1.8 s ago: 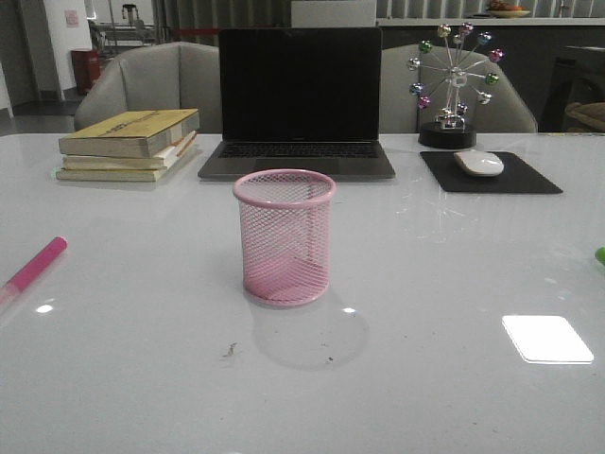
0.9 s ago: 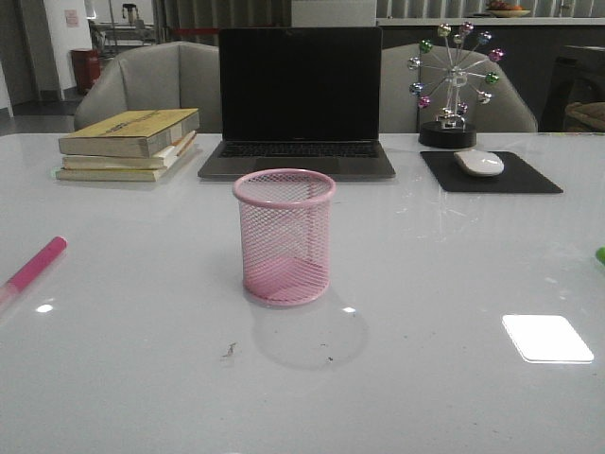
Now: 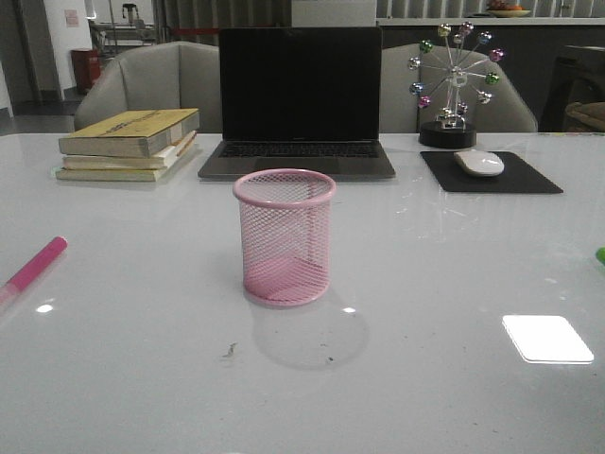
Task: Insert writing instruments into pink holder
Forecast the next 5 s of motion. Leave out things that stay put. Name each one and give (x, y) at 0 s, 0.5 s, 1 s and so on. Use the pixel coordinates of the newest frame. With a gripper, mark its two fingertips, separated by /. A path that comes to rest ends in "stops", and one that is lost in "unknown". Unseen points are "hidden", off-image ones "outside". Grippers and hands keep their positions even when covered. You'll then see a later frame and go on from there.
green marker: (602, 256) (602, 256) (602, 256) hidden hidden hidden (451, 76) (339, 67) (287, 155) (275, 222) (286, 232)
robot's right gripper: outside outside outside outside (601, 272)/outside (600, 275)/outside (508, 102)/(537, 101) outside (265, 104)/(293, 100) (262, 66)/(310, 62) (471, 84)/(523, 74)

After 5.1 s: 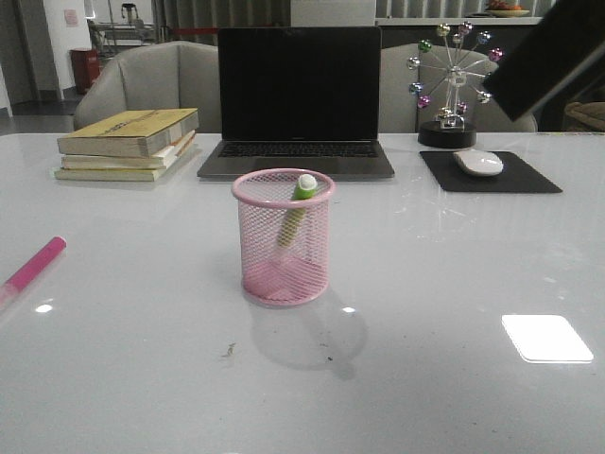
pink marker: (29, 272) (29, 272) (29, 272) (29, 272) (29, 273) (27, 277) (23, 251) (79, 121) (183, 59) (283, 80) (298, 130)
robot's left gripper: outside outside outside/(33, 219) (35, 236)/(78, 241) (32, 249)/(76, 254) (44, 255)/(81, 256) (45, 260)/(65, 261) (83, 89)/(101, 88) outside (292, 30)/(314, 30) (313, 79)/(334, 80)
robot's right gripper: (496, 100)/(549, 88) (515, 115)/(568, 103) stops

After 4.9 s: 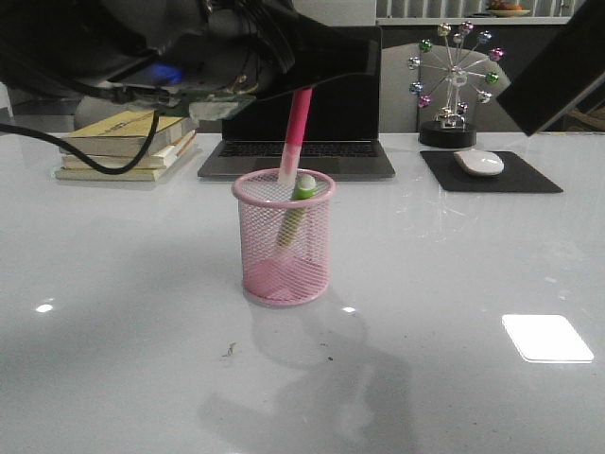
pink marker: (298, 121) (297, 171) (302, 221) (302, 230) stops
robot's left gripper: (310, 66)/(332, 66) (314, 106)/(337, 108) (307, 59)/(352, 63) outside outside outside outside outside outside outside outside
robot's right gripper: (517, 116)/(569, 104) (517, 116)/(569, 104) (517, 116)/(569, 104) (517, 116)/(569, 104) (567, 130)/outside outside outside outside outside outside outside

